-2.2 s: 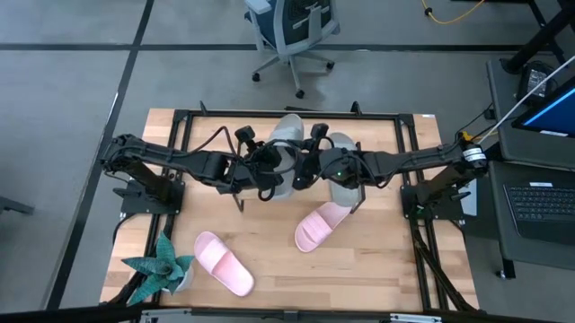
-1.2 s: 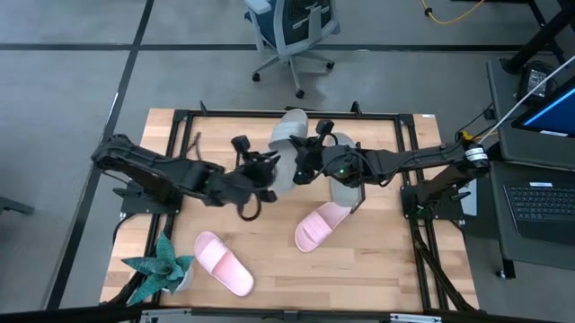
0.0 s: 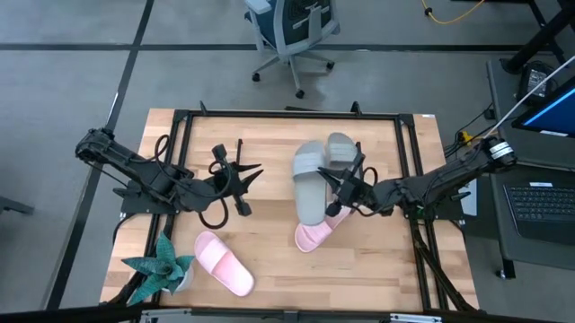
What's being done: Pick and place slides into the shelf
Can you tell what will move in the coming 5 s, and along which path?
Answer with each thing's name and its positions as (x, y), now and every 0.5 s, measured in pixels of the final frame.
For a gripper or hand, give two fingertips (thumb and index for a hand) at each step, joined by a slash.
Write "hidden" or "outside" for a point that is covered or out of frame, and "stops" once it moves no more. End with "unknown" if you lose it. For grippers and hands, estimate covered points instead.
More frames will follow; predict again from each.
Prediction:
grey slide sandal: (310, 182) (308, 186) (308, 185) (308, 184) (308, 182) (309, 176) (309, 172) stops
robot's right gripper: (318, 170)/(318, 169) (316, 173)/(316, 172) (314, 174)/(314, 173) (313, 170)/(313, 169) (313, 171)/(314, 170) (314, 164)/(314, 164) (313, 160)/(313, 160) stops

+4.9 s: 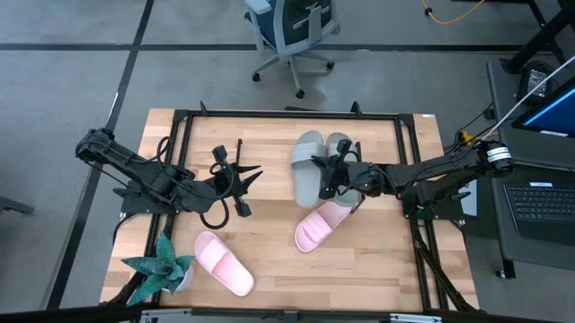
human hand: outside outside outside outside outside outside outside outside (132, 36)/(140, 37) (115, 105)/(124, 106) (90, 205)/(98, 200)
robot's left gripper: (261, 167)/(262, 170) (261, 167)/(262, 171) (261, 167)/(262, 171) (262, 169)/(263, 173) (262, 169)/(263, 173) (263, 171)/(264, 175) (265, 179)/(266, 183) stops
robot's right gripper: (311, 158)/(312, 157) (312, 159)/(312, 158) (311, 159)/(312, 157) (311, 161)/(313, 156) (307, 166)/(309, 159) (316, 161)/(317, 160) (318, 179)/(318, 178) (326, 203)/(326, 203) (323, 212)/(324, 211) (319, 219)/(319, 218) (321, 236)/(321, 236)

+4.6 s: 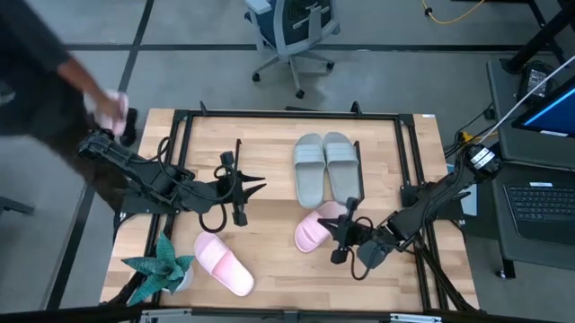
human hand: (111, 118)/(121, 119) (84, 227)/(92, 220) outside outside outside outside outside outside outside outside outside
robot's left gripper: (265, 179)/(266, 183) (265, 179)/(266, 183) (265, 179)/(266, 183) (265, 179)/(266, 183) (265, 179)/(266, 183) (261, 198)/(261, 202) (256, 219)/(256, 223) (254, 224)/(254, 228) (255, 226)/(254, 230) (247, 223)/(247, 227) (231, 219)/(231, 222)
robot's right gripper: (318, 221)/(318, 220) (321, 239)/(321, 239) (313, 249)/(313, 249) (315, 247)/(315, 246) (313, 245)/(313, 243) (310, 248)/(313, 240) (309, 251)/(311, 245) (304, 248)/(306, 242) (297, 244)/(299, 238) (298, 236)/(300, 230) (299, 243)/(302, 237)

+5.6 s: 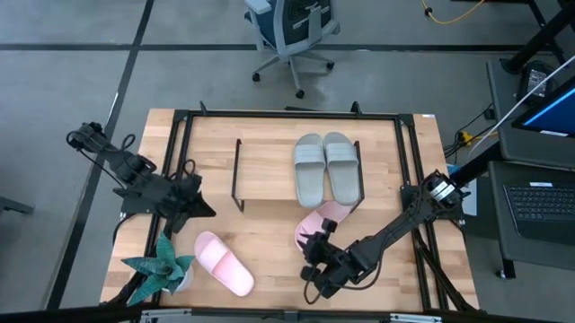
robot's left gripper: (216, 215)/(216, 216) (215, 226)/(215, 226) (216, 227)/(216, 227) (215, 228)/(215, 229) (216, 233)/(216, 233) (215, 234)/(216, 238) (210, 232)/(211, 236) (211, 240)/(212, 244) (211, 243)/(212, 246) (211, 246)/(212, 249) (215, 250)/(215, 253)

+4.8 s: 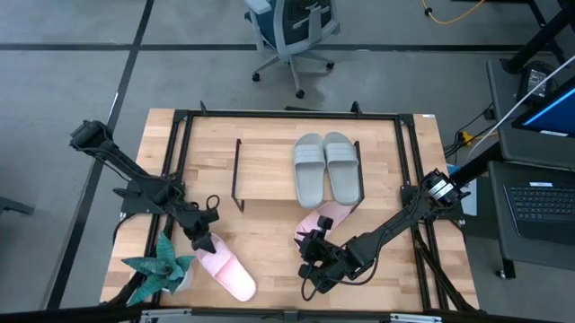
pink slide sandal: (226, 267) (226, 267) (230, 267) (235, 266) (248, 254) (260, 242) (267, 234) (268, 232) (268, 231) (268, 230) (267, 235)
robot's left gripper: (214, 250)/(215, 253) (215, 249)/(216, 253) (219, 254)/(219, 255) (226, 254)/(226, 254) (231, 255)/(231, 255) (241, 242)/(241, 242) (247, 230)/(247, 230) stops
robot's right gripper: (295, 239)/(297, 233) (295, 239)/(297, 233) (295, 239)/(297, 233) (295, 239)/(297, 233) (295, 239)/(297, 233) (287, 243)/(289, 237) (276, 250)/(278, 243) (270, 245)/(273, 239) (262, 240)/(264, 234) (261, 234)/(262, 231) (261, 237)/(261, 237)

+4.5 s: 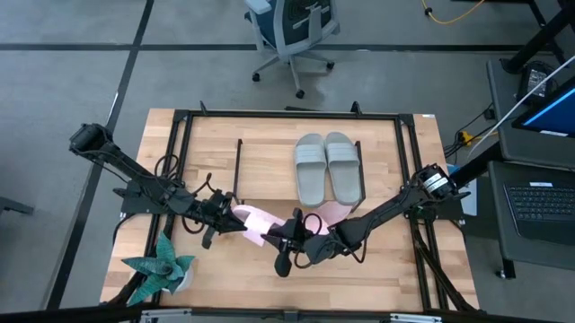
pink slide sandal: (268, 230) (267, 235) (266, 238) (269, 236) (270, 233) (271, 220) (276, 206) (278, 197) (279, 195) (282, 195) (284, 195)
robot's left gripper: (247, 229)/(247, 229) (247, 229)/(247, 231) (236, 237)/(234, 239) (225, 238)/(224, 240) (234, 228)/(233, 231) (235, 205)/(235, 208) (237, 196)/(238, 198) (243, 192)/(244, 194) (243, 201)/(244, 204) (254, 201)/(254, 203) (260, 202)/(259, 203)
robot's right gripper: (261, 234)/(262, 231) (261, 237)/(261, 237) (262, 249)/(262, 248) (268, 247)/(268, 246) (268, 243)/(268, 242) (272, 229)/(272, 228) (283, 210)/(282, 210) (281, 204)/(281, 203) (281, 201)/(280, 200) stops

